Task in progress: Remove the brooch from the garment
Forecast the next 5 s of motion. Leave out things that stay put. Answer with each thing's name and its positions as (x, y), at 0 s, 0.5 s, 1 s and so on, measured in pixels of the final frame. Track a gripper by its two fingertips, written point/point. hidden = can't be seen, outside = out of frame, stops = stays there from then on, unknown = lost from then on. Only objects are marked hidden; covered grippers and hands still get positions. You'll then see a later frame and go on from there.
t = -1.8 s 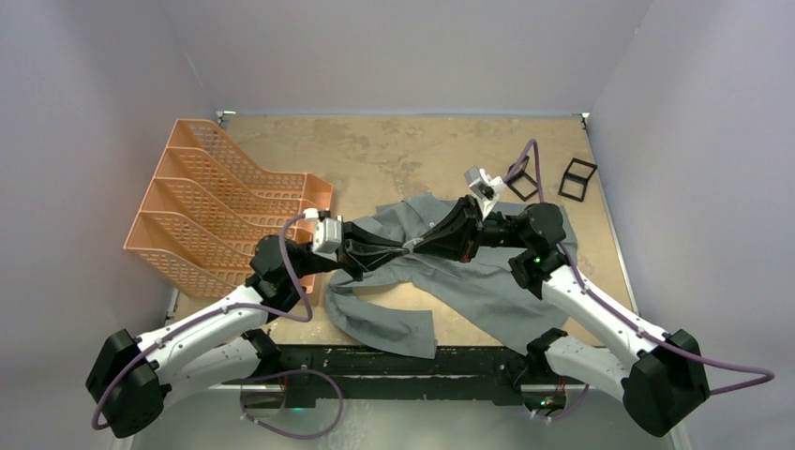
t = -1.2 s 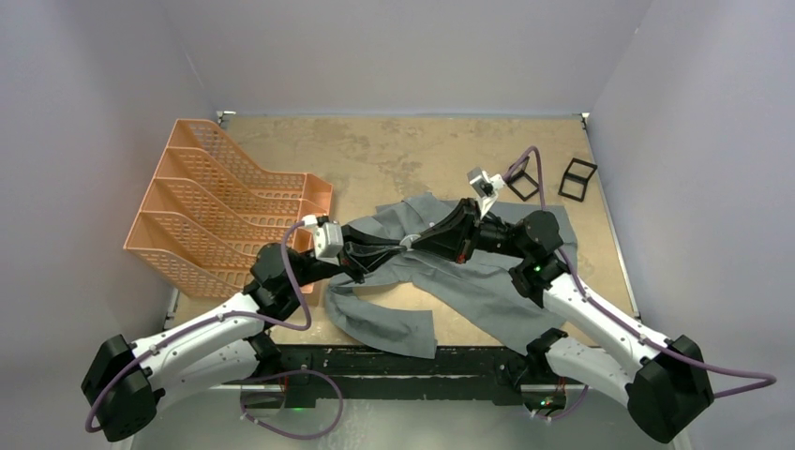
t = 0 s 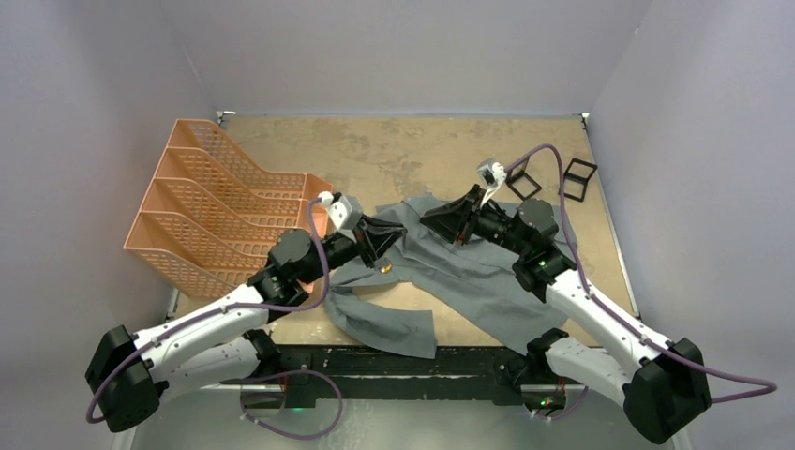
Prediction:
robot's left gripper: (404, 225)/(406, 228) (373, 236)/(392, 242) (368, 259)/(389, 263) (355, 284)/(376, 286) (368, 263)/(389, 267) (372, 268)/(390, 274) (376, 268)/(394, 274) (384, 265)/(391, 268) (380, 258)/(393, 264) (381, 265)/(400, 273) (387, 263)/(401, 268)
robot's right gripper: (421, 217)/(425, 213) (426, 235)/(441, 225) (428, 243)/(445, 232) (427, 247)/(444, 235) stops

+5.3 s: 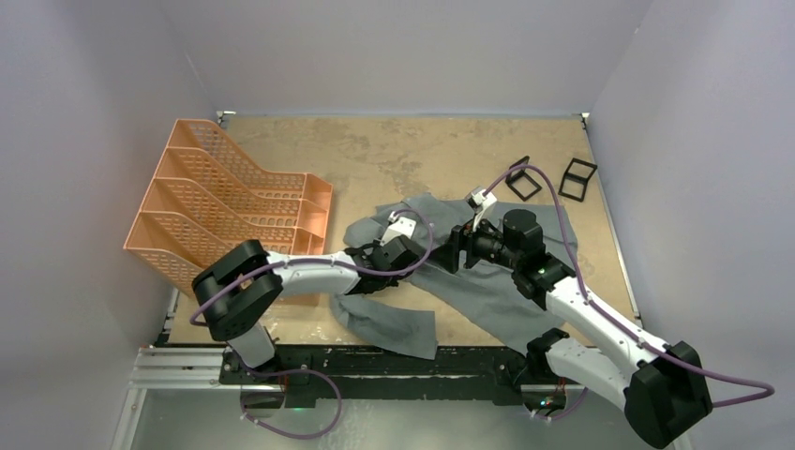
robot's left gripper: (384, 267)/(391, 269) (376, 258)/(396, 266) (380, 258)/(402, 267) (381, 259)/(400, 267) (387, 259)/(399, 265) (384, 251)/(397, 259) (408, 244)/(416, 258) (427, 260)/(431, 276) (434, 258)/(437, 274) stops
robot's right gripper: (428, 254)/(444, 241) (427, 255)/(443, 242) (428, 256)/(443, 243) (428, 256)/(444, 243) (428, 256)/(444, 243) (435, 250)/(451, 239) (437, 247)/(448, 240) (438, 247)/(447, 243) (434, 253)/(439, 250) (434, 256)/(435, 255) (434, 255)/(434, 255)

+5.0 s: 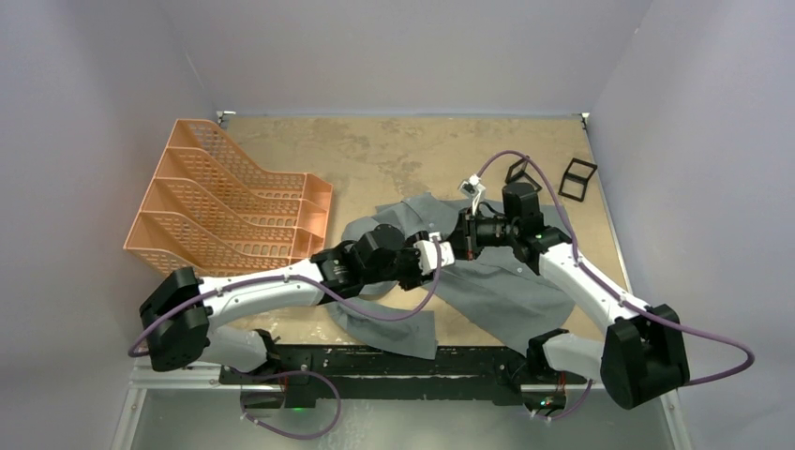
small gold brooch: hidden (436, 241) (477, 213) (510, 194) (524, 189) (525, 182) (525, 187) (525, 187) (523, 186) (523, 186) hidden
robot's left gripper: (429, 253)/(434, 271) (392, 233)/(411, 252) (369, 247)/(393, 262) (363, 251)/(389, 266) (363, 252)/(388, 268) (363, 254)/(388, 270) (364, 255)/(389, 271) (364, 255)/(389, 271) (364, 254)/(389, 270) (362, 255)/(388, 270) (354, 253)/(381, 261)
robot's right gripper: (433, 254)/(433, 254) (445, 228)/(445, 228) (490, 195)/(490, 195) (531, 192)/(531, 192) (533, 186)/(533, 186) (534, 179)/(534, 179) (532, 184)/(532, 184) (531, 180)/(534, 186) (532, 167)/(546, 188) (487, 161)/(516, 168) (432, 190)/(454, 184)

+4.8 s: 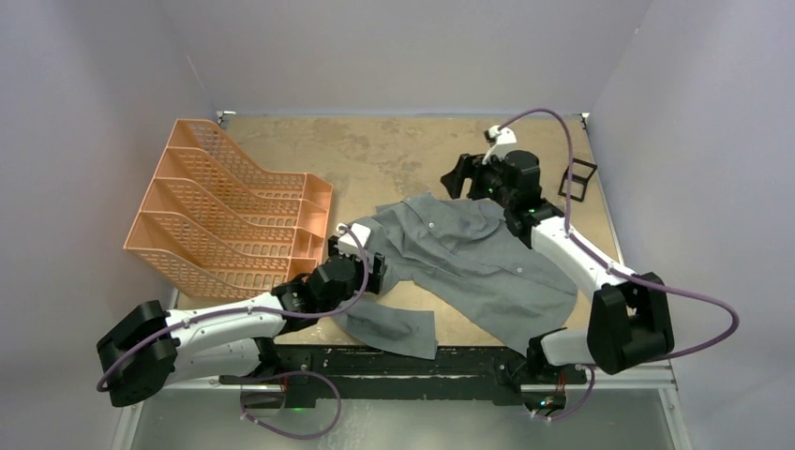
robot's left gripper: (357, 253)/(385, 264) (359, 247)/(386, 255) (382, 213)/(411, 220) (383, 222)/(409, 229) (378, 274)/(399, 281) (365, 222)/(390, 226) (385, 219)/(408, 225) (400, 231)/(401, 231) (381, 188)/(382, 189) (391, 145)/(392, 145) (383, 156)/(397, 161)
robot's right gripper: (443, 178)/(469, 174) (432, 225)/(442, 222) (424, 266)/(435, 261) (428, 249)/(453, 242) (463, 243)/(488, 252) (473, 235)/(497, 245) (471, 232)/(496, 239) (466, 243)/(489, 251) (465, 239)/(488, 248) (471, 234)/(496, 242) (460, 220)/(485, 222)

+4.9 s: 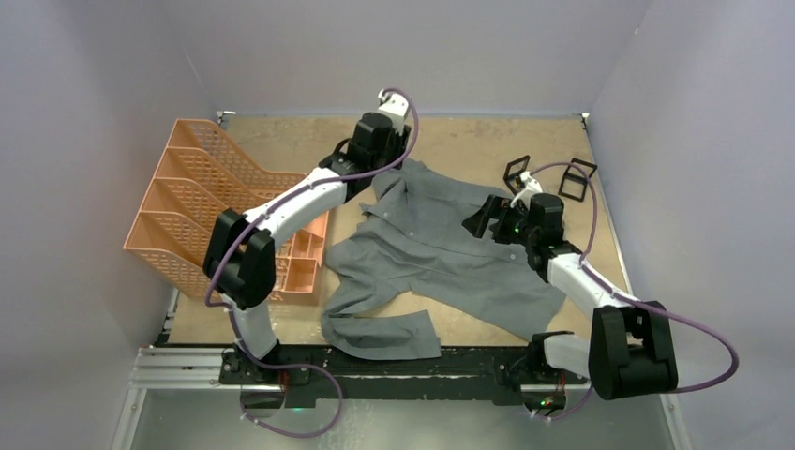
grey button shirt: (446, 260) (446, 260) (448, 265) (450, 267) (451, 269) (451, 269) (450, 272) (450, 275) (449, 278) stops
robot's left gripper: (388, 145)/(402, 150) (370, 210)/(384, 213) (343, 253)/(356, 254) (370, 209)/(380, 209) (384, 202)/(386, 202) (376, 212)/(378, 212) (355, 224)/(360, 224) (385, 218)/(395, 220) (373, 257)/(381, 259) (367, 249)/(381, 253) (389, 215)/(406, 221)
robot's right gripper: (464, 222)/(489, 226) (447, 217)/(471, 221) (470, 240)/(493, 251) (449, 218)/(473, 224) (440, 206)/(462, 213) (450, 213)/(472, 223) (468, 226)/(491, 238) (442, 214)/(466, 217) (427, 204)/(450, 208) (429, 210)/(452, 214) (425, 210)/(449, 212)

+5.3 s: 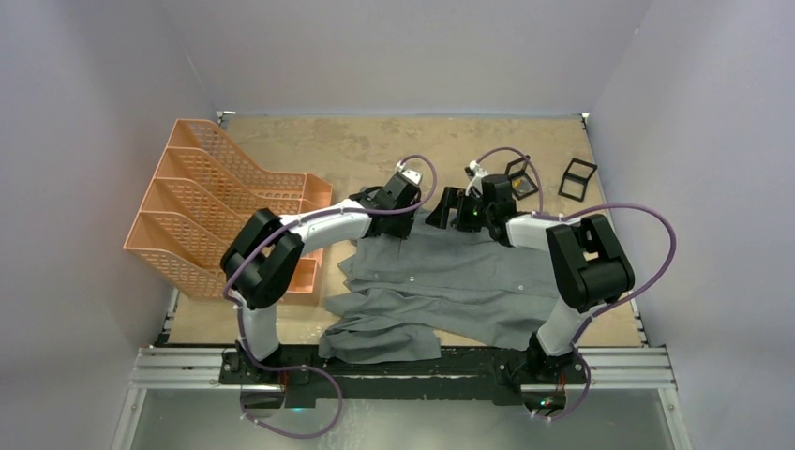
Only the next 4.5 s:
robot's left gripper: (385, 223)/(403, 230) (386, 226)/(403, 233) (392, 228)/(400, 231) (388, 225)/(403, 231) (376, 230)/(393, 235) (361, 243)/(374, 246) (353, 246)/(365, 247) (356, 245)/(367, 247) (366, 228)/(375, 229) (366, 236)/(374, 237)
robot's right gripper: (427, 220)/(451, 222) (427, 221)/(450, 222) (427, 222)/(450, 222) (427, 222)/(450, 222) (421, 229)/(444, 225) (389, 227)/(408, 209) (385, 239)/(396, 220) (385, 245)/(393, 228) (383, 245)/(390, 231) (385, 245)/(389, 234)

